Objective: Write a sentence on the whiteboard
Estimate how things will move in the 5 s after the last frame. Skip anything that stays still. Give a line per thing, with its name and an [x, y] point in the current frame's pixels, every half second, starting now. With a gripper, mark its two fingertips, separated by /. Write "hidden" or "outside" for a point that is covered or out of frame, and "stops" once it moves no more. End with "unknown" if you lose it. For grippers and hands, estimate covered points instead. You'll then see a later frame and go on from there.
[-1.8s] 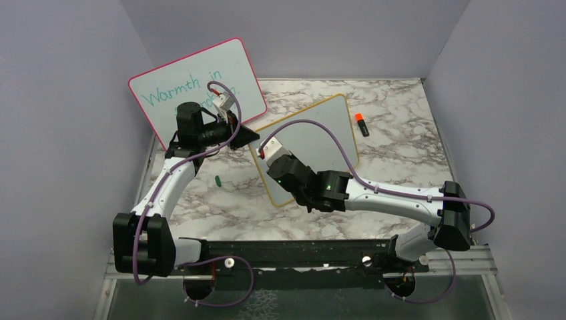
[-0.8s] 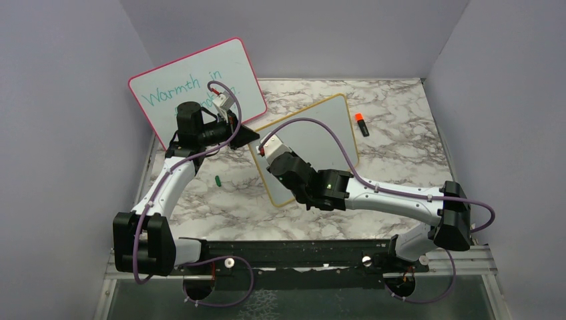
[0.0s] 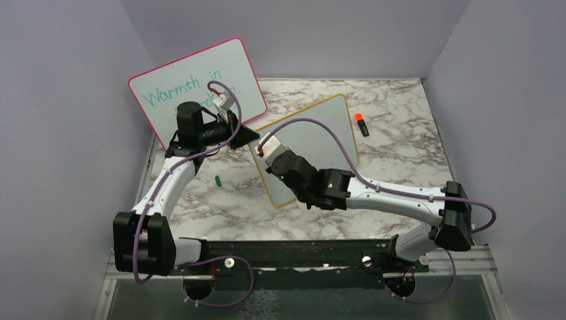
robot's right gripper: [281, 159]/[283, 156] [282, 161]/[284, 158] [286, 163]/[288, 161] [291, 163]/[293, 161] [291, 158]/[293, 156] [290, 156]/[292, 154] [290, 156]/[292, 154] [292, 158]/[294, 156] [293, 160]/[295, 158] [293, 157]/[295, 155] [293, 152]/[296, 150]

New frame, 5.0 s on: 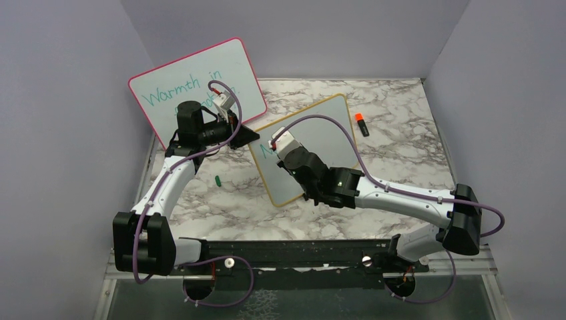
robot's right gripper: [293, 152]/[296, 150] [295, 155]/[297, 153] [297, 157]/[299, 155] [297, 156]/[299, 154] [297, 152]/[300, 150] [297, 150]/[300, 148] [299, 147]/[302, 145] [311, 143]/[314, 141] [310, 141]/[313, 139] stops

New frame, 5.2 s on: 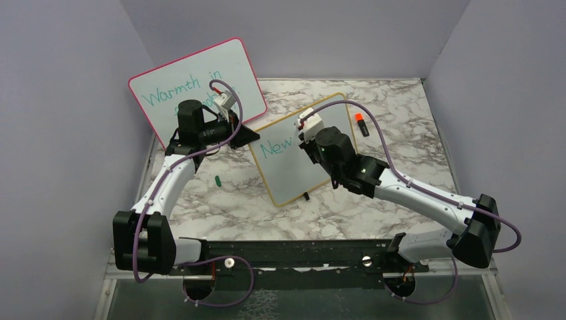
robot's right gripper: [307, 139]/[310, 137] [308, 142]/[311, 141] [311, 151]/[313, 149] [311, 151]/[314, 149] [311, 146]/[314, 144] [313, 146]/[315, 144] [311, 146]/[314, 144] [310, 147]/[313, 145] [312, 146]/[315, 144] [312, 147]/[315, 145] [312, 151]/[315, 149]

